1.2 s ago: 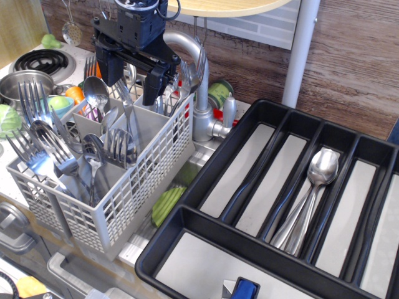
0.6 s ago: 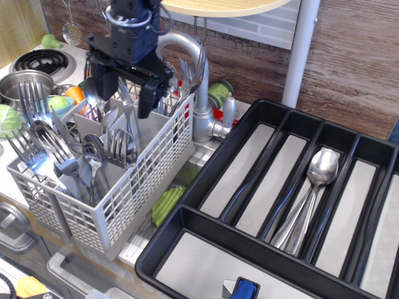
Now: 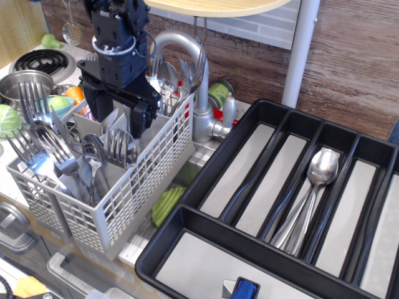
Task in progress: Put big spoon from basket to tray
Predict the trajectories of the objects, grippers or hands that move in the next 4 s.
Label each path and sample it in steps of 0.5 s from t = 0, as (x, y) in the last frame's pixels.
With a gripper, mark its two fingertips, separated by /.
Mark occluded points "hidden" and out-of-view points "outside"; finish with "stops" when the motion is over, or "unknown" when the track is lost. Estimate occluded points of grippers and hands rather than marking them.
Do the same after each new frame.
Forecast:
big silver spoon: (107, 153) (107, 153) hidden (104, 148) (133, 117) (176, 95) (240, 133) (287, 152) (309, 163)
black robot gripper: (100, 121)/(137, 138) (101, 136)/(134, 151) (109, 142)/(123, 149) (123, 125)/(130, 128) (154, 88)/(163, 91) (193, 63)/(203, 65) (253, 93)/(262, 90) (295, 113)/(304, 107) (314, 131)/(321, 123)

